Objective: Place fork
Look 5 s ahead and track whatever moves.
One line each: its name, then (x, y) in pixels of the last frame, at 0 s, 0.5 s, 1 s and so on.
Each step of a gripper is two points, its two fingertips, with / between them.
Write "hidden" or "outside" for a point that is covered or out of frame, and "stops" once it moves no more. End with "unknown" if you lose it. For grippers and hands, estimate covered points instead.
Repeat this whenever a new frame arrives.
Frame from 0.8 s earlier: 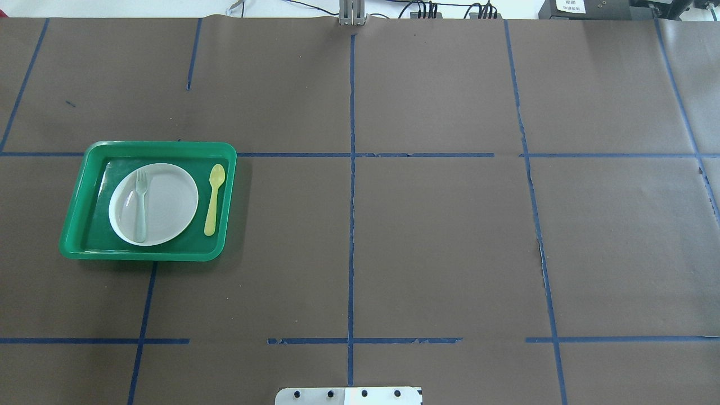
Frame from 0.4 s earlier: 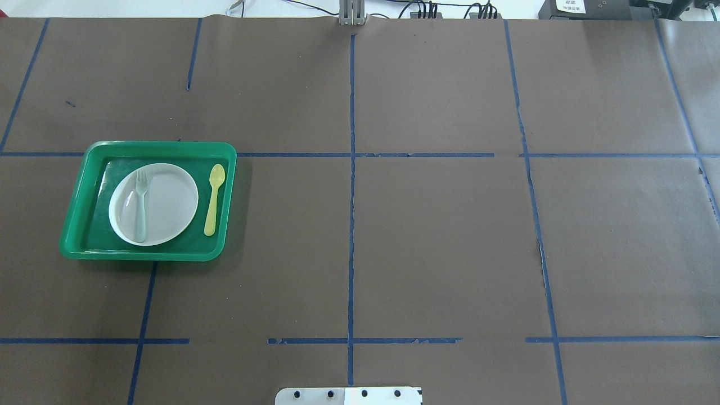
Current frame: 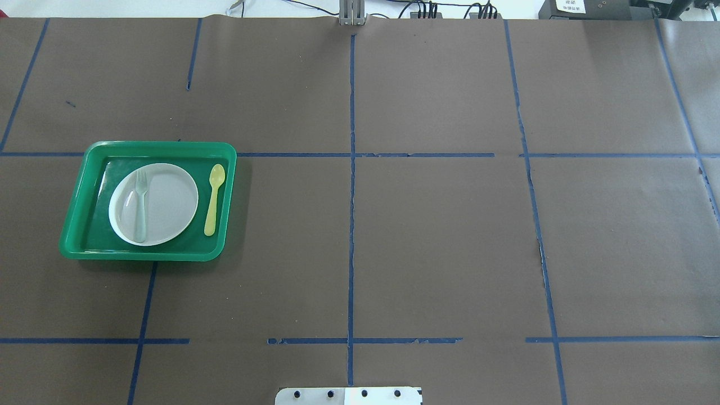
pale green plastic fork: (141, 204) (141, 204) (141, 204) (141, 204) (141, 204) (141, 204) (141, 204) (140, 203) (132, 198) (122, 192) (99, 186)
robot's left gripper: outside outside (18, 152)/(67, 154) (99, 189)/(141, 188) (113, 207)/(153, 207) (117, 214)/(153, 214) (119, 216)/(149, 216) (131, 217)/(140, 217) (134, 215)/(138, 215) (127, 210)/(131, 210) (89, 195)/(93, 195)

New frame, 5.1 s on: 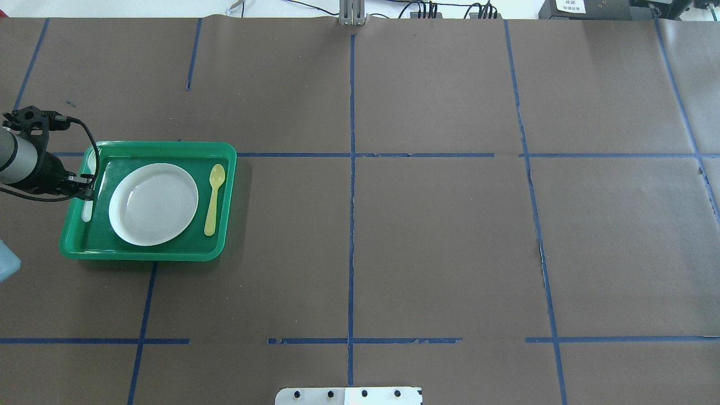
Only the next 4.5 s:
pale green plastic fork: (90, 185) (91, 186) (92, 187) (93, 189) (111, 196) stops
robot's left gripper: (83, 194)/(88, 195) (82, 196)/(87, 196) (85, 195)/(90, 195) (86, 197)/(90, 198) (88, 202)/(97, 203) (71, 207)/(92, 210) outside outside outside outside

